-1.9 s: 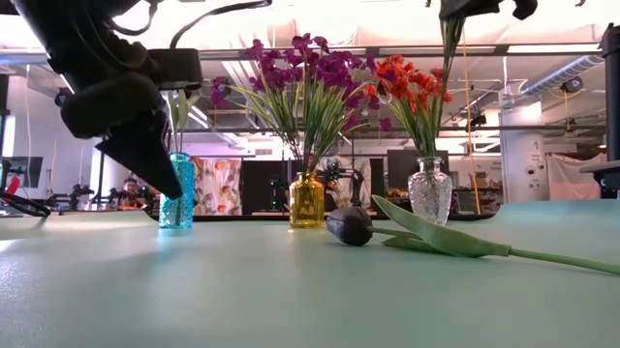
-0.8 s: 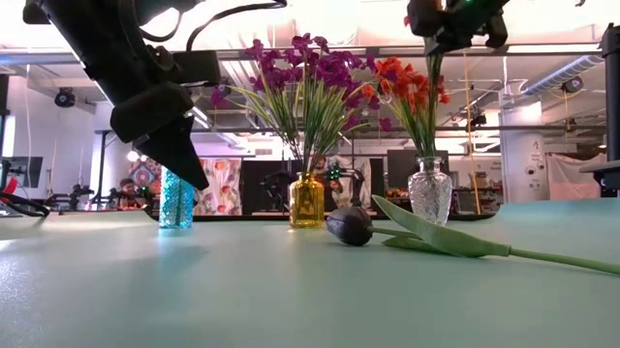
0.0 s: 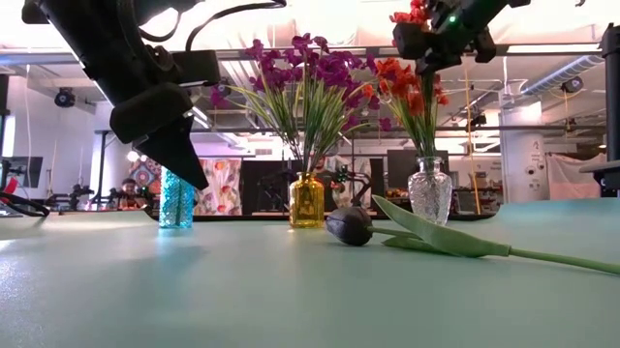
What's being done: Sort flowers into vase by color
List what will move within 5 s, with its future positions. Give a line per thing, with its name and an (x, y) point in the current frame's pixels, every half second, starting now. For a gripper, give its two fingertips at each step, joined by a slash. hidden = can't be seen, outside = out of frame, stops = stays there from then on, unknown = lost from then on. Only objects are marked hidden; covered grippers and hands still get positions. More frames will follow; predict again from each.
orange-red flower bunch: (426, 71) (426, 73) (426, 76) (430, 108) (436, 112) stops
dark purple tulip: (453, 240) (453, 240) (453, 240) (453, 240) (453, 240) (453, 240) (453, 240) (453, 240) (453, 240) (453, 240) (448, 217)
robot's left gripper: (201, 179)/(204, 185) (200, 179)/(204, 186) (200, 179)/(204, 186) (200, 179)/(204, 186) (201, 179)/(204, 185) (199, 181)/(202, 187) (206, 178)/(210, 183) (207, 178)/(210, 182) (209, 177)/(213, 180) (192, 174)/(196, 168) (120, 161)/(103, 143)
robot's right gripper: (418, 73)/(419, 73) (418, 76)/(420, 76) (416, 77)/(423, 77) (414, 83)/(438, 87) (425, 89)/(453, 96) (432, 98)/(460, 110) (444, 105)/(472, 118) (456, 98)/(482, 121) (443, 117)/(466, 148) (421, 164)/(441, 188) (407, 250)/(423, 248)

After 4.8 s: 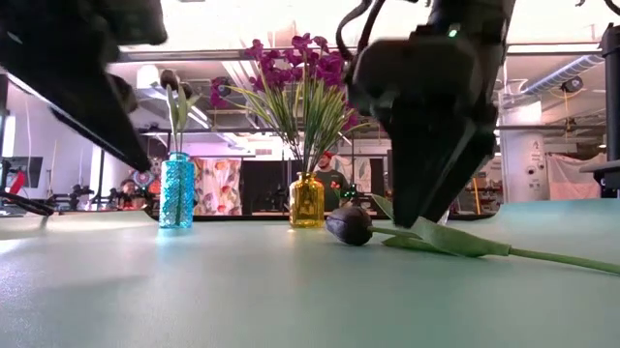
dark purple tulip: (453, 240) (441, 183) (412, 111) (353, 48) (313, 19) (307, 17) (300, 18) (268, 24) (230, 32) (204, 37) (182, 40)
robot's left gripper: (147, 165)/(139, 151) (104, 160)/(82, 140) (193, 54)/(175, 16) (268, 5)/outside (303, 19)/outside (312, 6)/outside (310, 5)/(310, 5) (289, 17)/(289, 17) (234, 31)/(234, 31) (197, 30)/(197, 30) (188, 45)/(188, 45)
robot's right gripper: (407, 224)/(428, 228) (412, 255)/(415, 254) (355, 90)/(355, 90) outside outside outside outside outside outside outside/(302, 7) outside/(302, 9)

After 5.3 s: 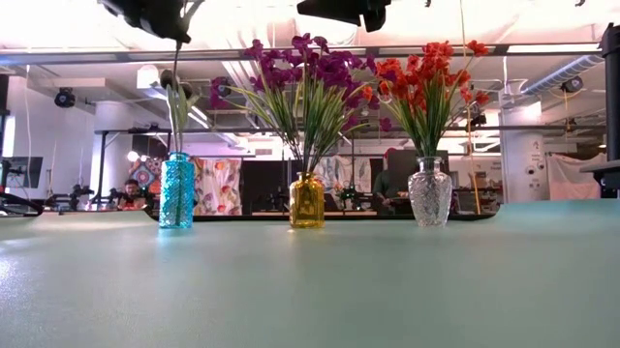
dark purple tulip: (180, 39) (183, 43) (187, 48) (187, 63) (187, 77) (185, 89) (182, 100) (188, 113) (202, 118) (207, 121) (207, 121)
robot's left gripper: (186, 39)/(186, 39) (190, 43)/(190, 43) (194, 47)/(194, 47) (195, 59)/(195, 59) (194, 72)/(196, 73) (188, 79)/(198, 82) (168, 80)/(187, 78) (170, 92)/(188, 87) (156, 92)/(174, 87) (158, 79)/(170, 62) (146, 13)/outside
robot's right gripper: outside/(302, 11) outside/(302, 11) outside/(302, 11) outside/(302, 12) outside/(302, 15) outside/(302, 15) outside/(302, 16) outside/(302, 17) outside/(303, 20) (292, 7)/(304, 23) outside/(348, 9)

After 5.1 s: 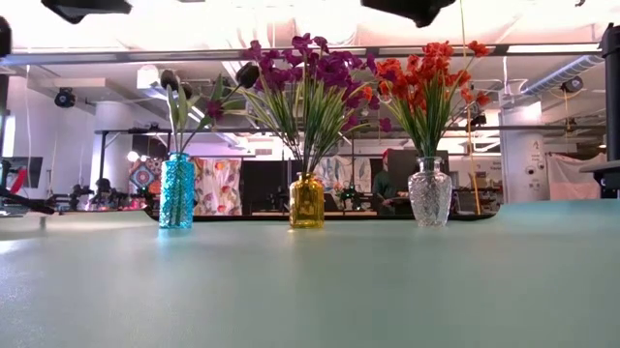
robot's left gripper: (130, 6)/outside (103, 39)/(70, 12) (117, 22)/outside (125, 29)/(107, 13) (122, 23)/(107, 6) (128, 37)/(119, 23) (144, 50)/(138, 40) (143, 49)/(136, 38) (143, 77)/(132, 71) (147, 88)/(140, 82) (147, 88)/(140, 82)
robot's right gripper: outside/(361, 3) outside/(423, 11) (436, 11)/(430, 34) (436, 22)/(431, 41) (468, 37)/(460, 60) (477, 25)/(467, 48) (476, 27)/(467, 48) (490, 31)/(480, 51) (482, 74)/(476, 86) (481, 86)/(476, 97) (481, 86)/(476, 97)

